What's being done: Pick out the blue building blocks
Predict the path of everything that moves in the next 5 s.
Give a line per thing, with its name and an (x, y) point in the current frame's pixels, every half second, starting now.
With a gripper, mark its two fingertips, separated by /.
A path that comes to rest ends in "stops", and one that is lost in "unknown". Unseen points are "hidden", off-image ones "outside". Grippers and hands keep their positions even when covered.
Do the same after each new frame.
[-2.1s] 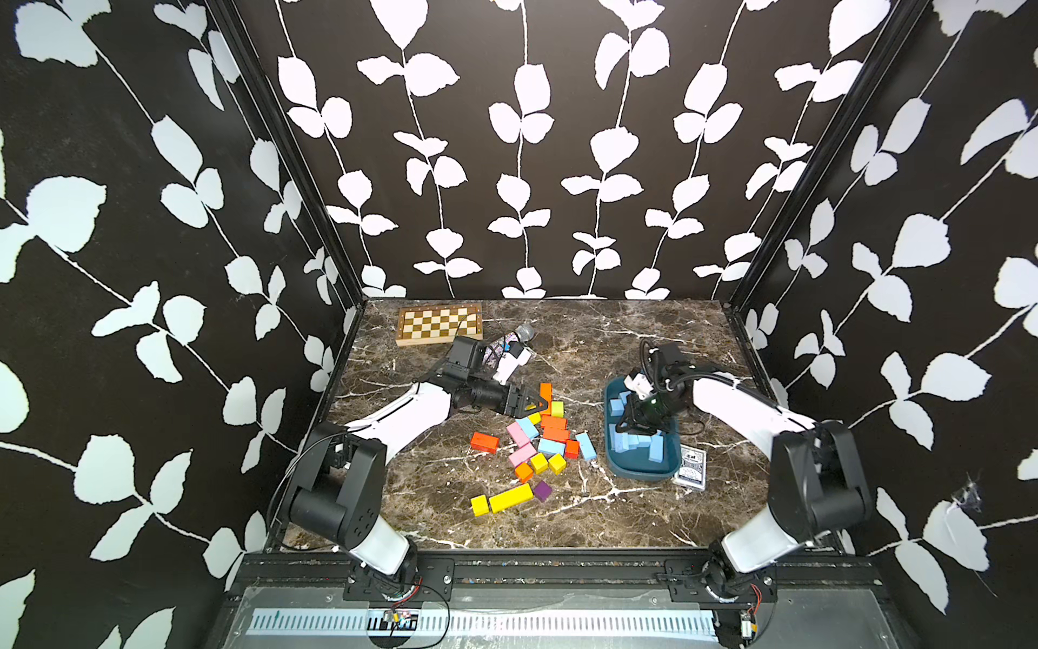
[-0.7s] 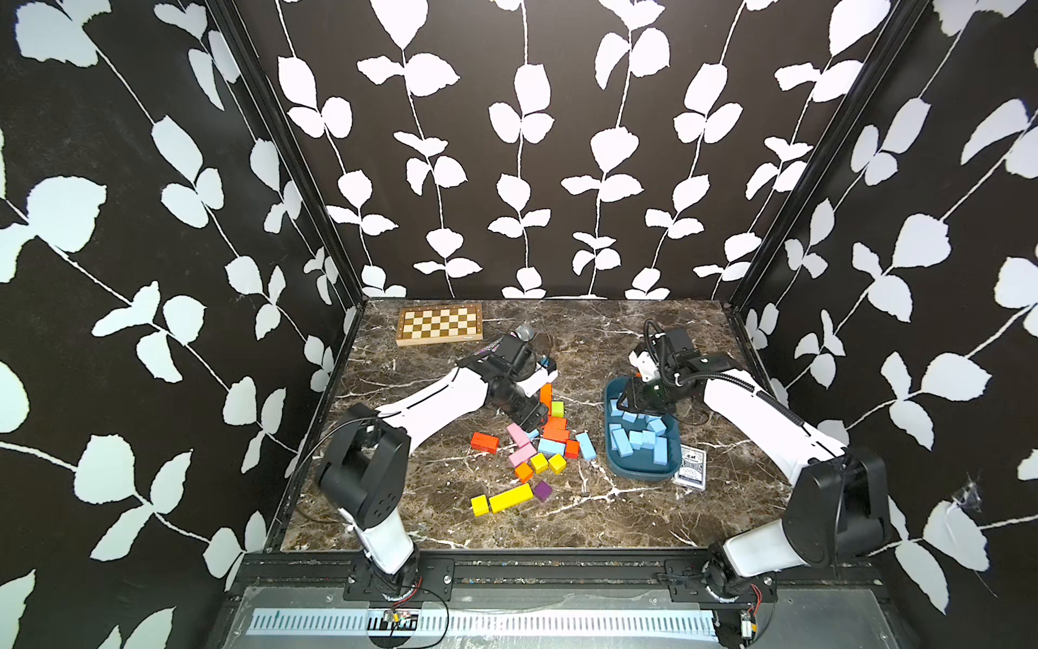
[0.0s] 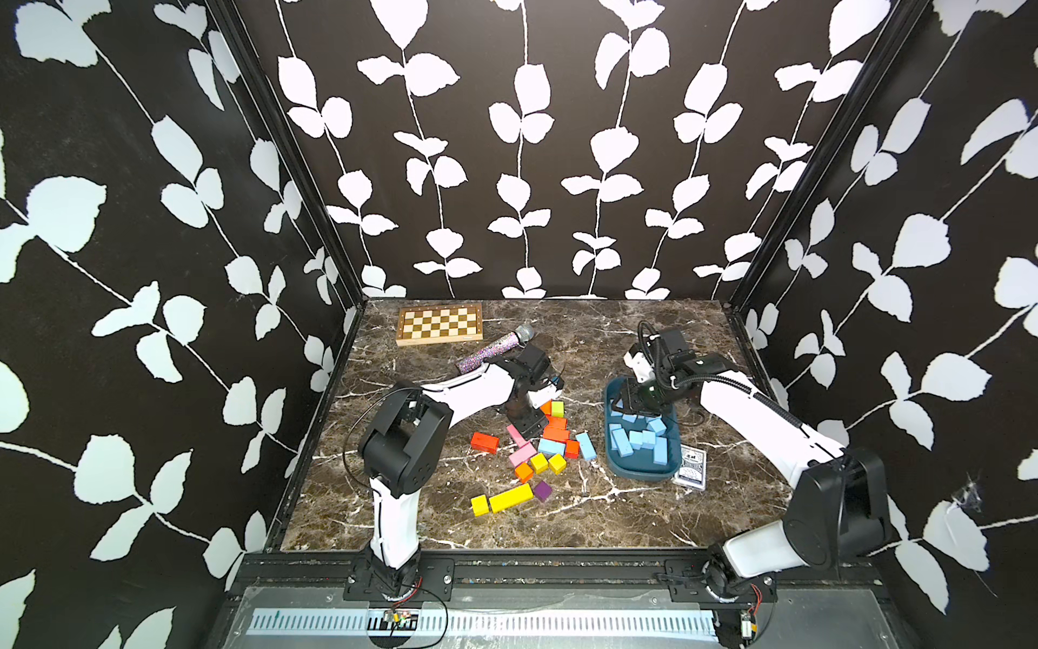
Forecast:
light blue block: hidden hidden (553, 412) (558, 410) (564, 409) (596, 406) (621, 420) (625, 439) stops
robot's left gripper: (521, 415)/(537, 434) (519, 421)/(532, 436) (535, 412)/(544, 431) (555, 402)/(558, 424) (559, 396)/(563, 417) (558, 392)/(565, 420) (537, 399)/(554, 418) (537, 401)/(554, 418) (537, 401)/(555, 418) (526, 403)/(546, 419) (483, 396)/(508, 405)
robot's right gripper: (612, 406)/(623, 408) (612, 404)/(624, 406) (591, 394)/(601, 399) (564, 396)/(572, 402) (559, 401)/(566, 408) (574, 402)/(576, 403) (623, 422)/(626, 423) (618, 434)/(621, 435) (624, 438)/(633, 441) (607, 418)/(620, 419) (549, 439)/(563, 436)

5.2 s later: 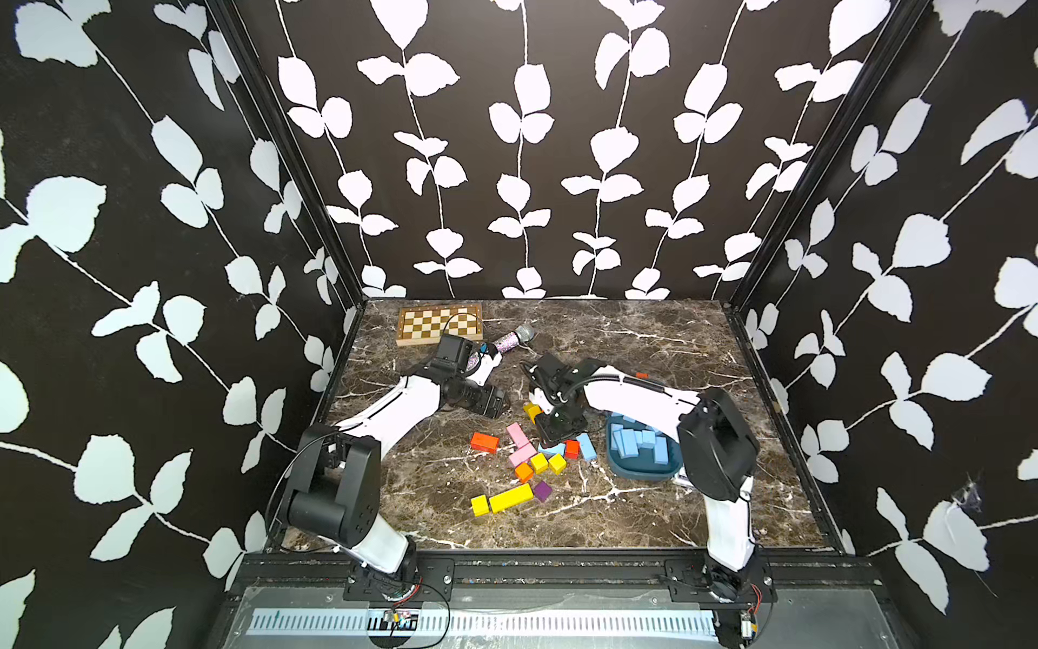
light blue block: (551, 446) (551, 446) (551, 446) hidden hidden hidden hidden (661, 454) stops
robot's left gripper: (483, 396)/(508, 405) (483, 395)/(509, 404) (482, 394)/(508, 403) (480, 396)/(505, 405) (478, 394)/(504, 403) (485, 395)/(509, 403) (508, 403)/(530, 414) (508, 403)/(530, 414) (507, 402)/(530, 414) (486, 398)/(511, 407) (479, 394)/(505, 403)
robot's right gripper: (543, 445)/(556, 441) (545, 448)/(557, 442) (546, 453)/(557, 446) (547, 450)/(558, 442) (553, 459)/(560, 454) (572, 416)/(580, 414) (646, 443)/(655, 443) (656, 452)/(666, 452) (658, 444)/(673, 443) (595, 417)/(608, 415) (577, 436)/(591, 434)

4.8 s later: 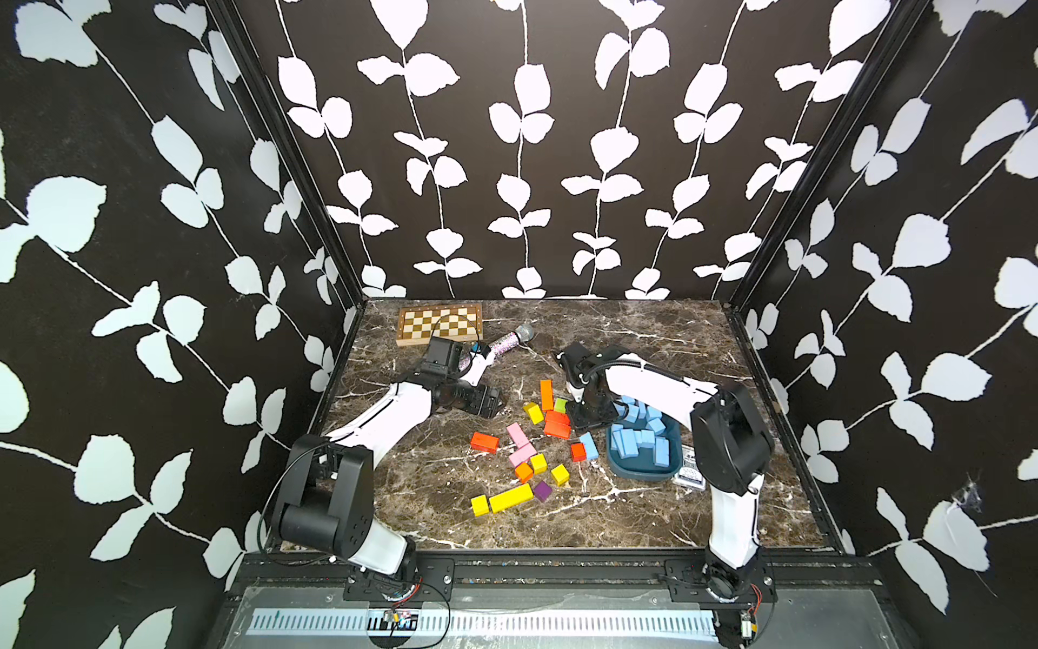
light blue block: (628, 443) (629, 443) (629, 443) (629, 443) (629, 443) (629, 443) (629, 443) (622, 443) (602, 444) stops
light blue block: (660, 451) (661, 451) (662, 451) (662, 451) (663, 451) (664, 452) (664, 453) (656, 450) (633, 445) stops
light blue block: (589, 446) (589, 446) (589, 446) hidden (659, 462) (651, 461) (643, 459) (635, 456) (616, 455) stops
teal plastic bin: (642, 428) (643, 428) (644, 428) (644, 428) (644, 429) (644, 430) (644, 430) (636, 428) (611, 427) stops
robot's left gripper: (479, 394)/(505, 403) (479, 394)/(505, 403) (480, 394)/(505, 403) (490, 397)/(514, 405) (502, 402)/(525, 412) (502, 402)/(525, 412) (501, 401)/(524, 412) (500, 401)/(523, 412) (481, 394)/(507, 404) (419, 365)/(454, 370) (404, 379)/(441, 382)
robot's right gripper: (577, 434)/(590, 432) (576, 440)/(590, 437) (580, 444)/(588, 443) (593, 407)/(601, 407) (651, 450)/(660, 450) (647, 453)/(657, 454) (653, 429)/(673, 432) (651, 420)/(668, 427) (613, 408)/(631, 414) (662, 367)/(700, 374) (680, 389)/(720, 395)

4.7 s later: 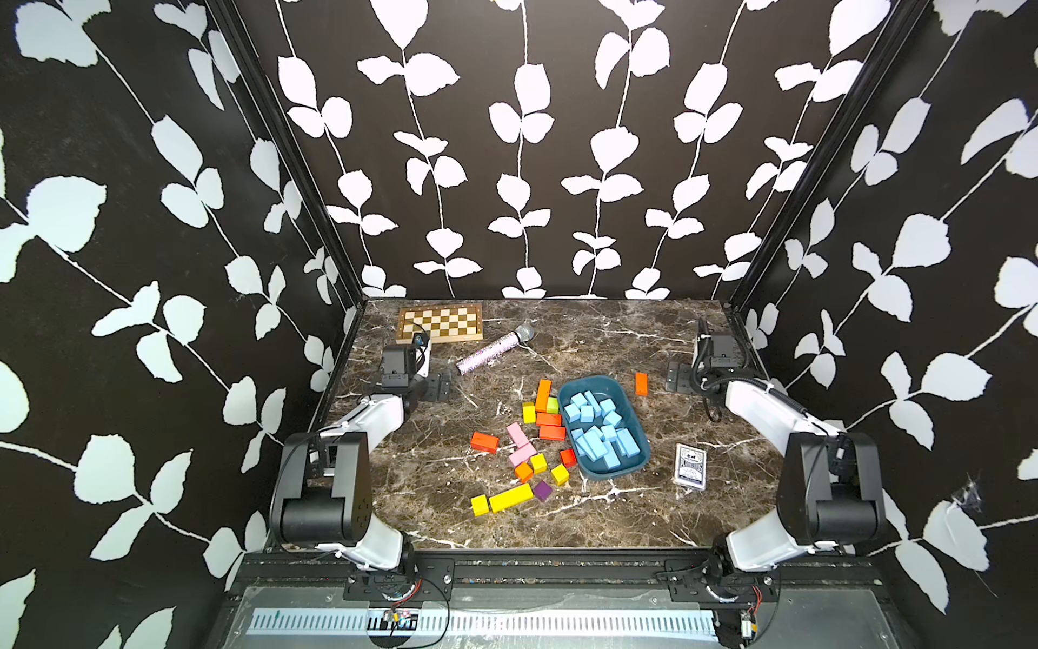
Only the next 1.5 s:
robot's left gripper: (410, 375)/(447, 379) (400, 396)/(438, 397) (393, 389)/(432, 387) (393, 389)/(431, 387)
robot's right gripper: (672, 375)/(710, 381) (679, 387)/(718, 393) stops

